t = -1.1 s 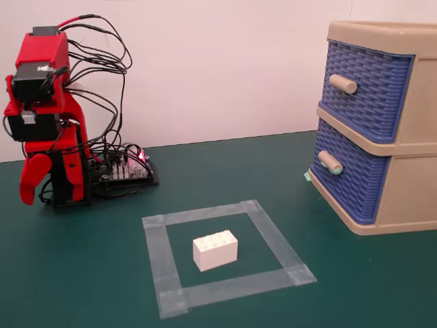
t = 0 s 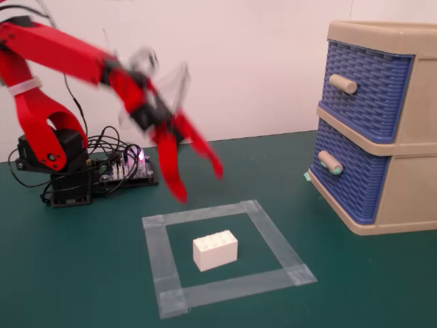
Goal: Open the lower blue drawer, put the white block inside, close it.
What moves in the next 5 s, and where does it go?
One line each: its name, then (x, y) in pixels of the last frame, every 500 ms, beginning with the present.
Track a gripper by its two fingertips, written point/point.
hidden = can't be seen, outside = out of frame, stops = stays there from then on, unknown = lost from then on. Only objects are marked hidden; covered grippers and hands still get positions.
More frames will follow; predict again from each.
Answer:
white block: (215, 251) (215, 251) (215, 251) (215, 251) (215, 251) (215, 251) (215, 251) (215, 251) (215, 251) (217, 204) (219, 126)
blue drawer with green-marked handle: (388, 165) (388, 165) (388, 165) (388, 165) (374, 166) (335, 170) (321, 172) stops
red robot gripper: (184, 201)/(220, 177) (262, 192)/(275, 154) (317, 182)/(326, 144) (327, 177)/(336, 148) (311, 172)/(320, 154) (253, 196)/(268, 177) (202, 192)/(227, 186) (201, 213)/(219, 223) (210, 245)/(220, 263) (209, 208)/(225, 221) (208, 133)/(235, 136)

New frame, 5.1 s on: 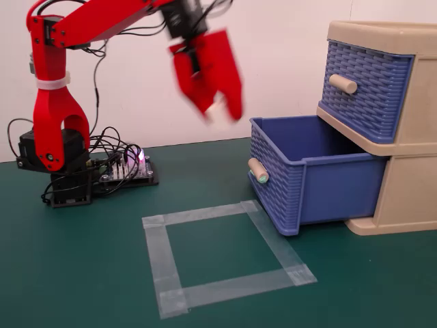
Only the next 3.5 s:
white block: (220, 111) (292, 112) hidden hidden hidden hidden hidden hidden
blue drawer with green-marked handle: (321, 172) (321, 172) (321, 172) (363, 167) (388, 165) stops
red robot gripper: (208, 118)/(237, 119) (260, 116)/(289, 104) (206, 103)/(248, 92) (271, 175)/(310, 158) (256, 183)/(302, 168) (114, 160)/(171, 151) (26, 203)/(78, 197) (32, 206)/(81, 199)

